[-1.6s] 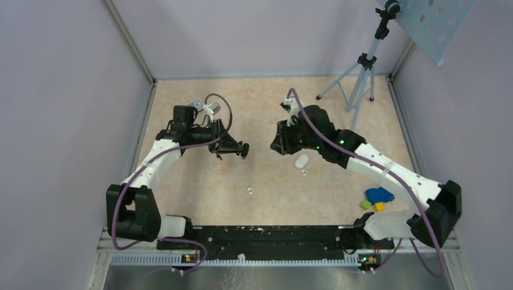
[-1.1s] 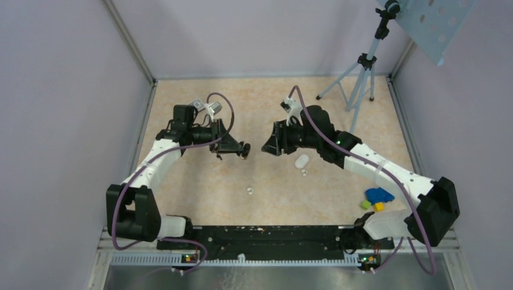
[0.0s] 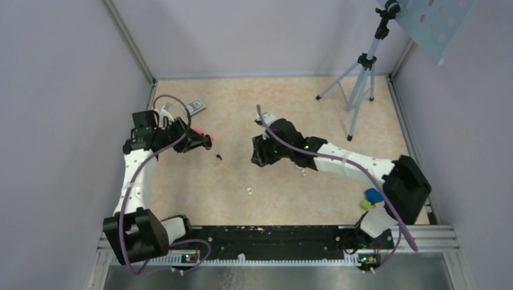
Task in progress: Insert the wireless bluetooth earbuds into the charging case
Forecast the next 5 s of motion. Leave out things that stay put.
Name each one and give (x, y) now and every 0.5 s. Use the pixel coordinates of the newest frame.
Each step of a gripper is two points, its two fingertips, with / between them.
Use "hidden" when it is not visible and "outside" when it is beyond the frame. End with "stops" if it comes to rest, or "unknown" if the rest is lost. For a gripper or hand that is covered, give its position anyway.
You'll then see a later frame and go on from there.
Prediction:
black charging case: (208, 142) (199, 143) (191, 145) (188, 146) (188, 146) (193, 145) (224, 156) (238, 161) stops
black earbud: (219, 156) hidden hidden hidden hidden hidden hidden hidden hidden (275, 176) (276, 176)
robot's left gripper: (205, 142)/(207, 139) (186, 143)/(188, 138) (183, 144)/(186, 140) (184, 144)/(186, 140) (184, 144)/(186, 139) (187, 143)/(189, 138) (216, 151)/(218, 147) (236, 163)/(239, 160) stops
robot's right gripper: (252, 160)/(260, 156) (227, 158)/(234, 154) (213, 152)/(219, 149) (215, 158)/(219, 156) (214, 156)/(218, 154) (224, 158)/(225, 157) (256, 154)/(257, 153) (273, 168)/(275, 167) (273, 168)/(278, 166) (269, 169)/(275, 166) (273, 174)/(280, 167)

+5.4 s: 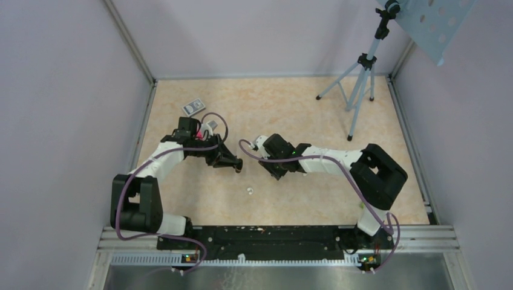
black charging case: (238, 165) (238, 165) (238, 165) (238, 165) (238, 167) (238, 167) (237, 167) (237, 167) (237, 167) (241, 162) (246, 156)
robot's left gripper: (236, 164)/(238, 161) (235, 164)/(238, 161) (235, 164)/(238, 161) (235, 164)/(238, 161) (235, 166)/(238, 163) (235, 166)/(238, 163) (235, 166)/(238, 163) (235, 166)/(238, 163) (235, 166)/(238, 164) (238, 166)/(240, 163) (243, 155)/(244, 151)
robot's right gripper: (273, 174)/(278, 168) (273, 173)/(275, 170) (271, 172)/(276, 168) (269, 167)/(275, 165) (271, 170)/(277, 170) (269, 172)/(274, 172) (269, 174)/(274, 173) (269, 174)/(274, 173) (271, 173)/(273, 172) (269, 158)/(272, 157) (253, 141)/(255, 140)

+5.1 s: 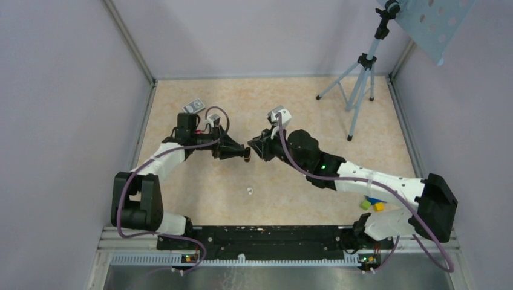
robot's right gripper: (249, 141)/(252, 139) (252, 154)/(254, 152) (248, 152)/(250, 149) (245, 153)/(247, 150) stops

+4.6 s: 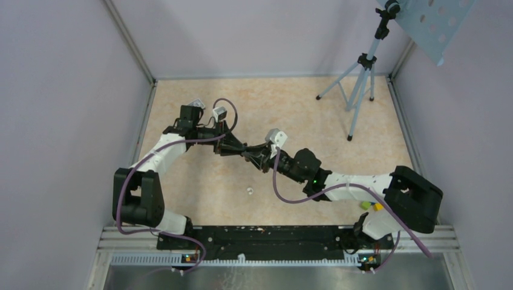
robot's right gripper: (243, 151)/(244, 149) (244, 151)/(245, 148) (243, 150)/(245, 148) (242, 150)/(244, 148) (240, 150)/(242, 147) (238, 150)/(240, 147) (249, 151)/(251, 149) (250, 150)/(252, 148) (261, 149)/(263, 147) (247, 155)/(249, 153) (244, 149)/(246, 147)

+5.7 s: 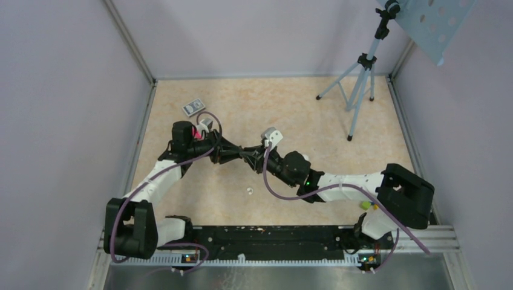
robot's right gripper: (241, 151)/(243, 149) (242, 150)/(244, 148) (242, 150)/(244, 148) (241, 150)/(243, 148) (242, 149)/(244, 147) (242, 149)/(244, 148) (241, 148)/(244, 146) (240, 148)/(243, 146) (239, 151)/(244, 147) (238, 153)/(246, 147) (245, 147)/(255, 140)

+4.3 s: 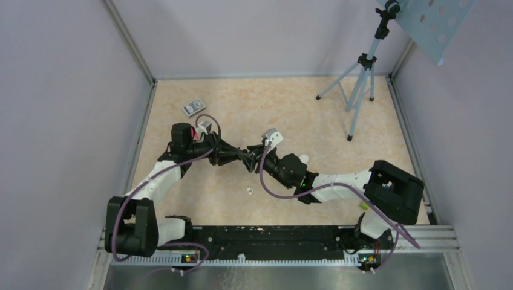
black charging case: (244, 156) (246, 158) (242, 159) (237, 154) (236, 153) stops
robot's left gripper: (241, 156)/(242, 152) (242, 157)/(243, 153) (239, 158)/(240, 155) (232, 151)/(235, 148) (232, 153)/(234, 151) stops
robot's right gripper: (238, 153)/(246, 147) (239, 152)/(247, 146) (271, 132)/(281, 131) (269, 150)/(278, 149) (257, 148)/(265, 147) (251, 147)/(259, 145) (242, 145)/(250, 143) (254, 147)/(257, 142) (253, 141)/(258, 136) (256, 144)/(264, 141) (254, 149)/(262, 146)

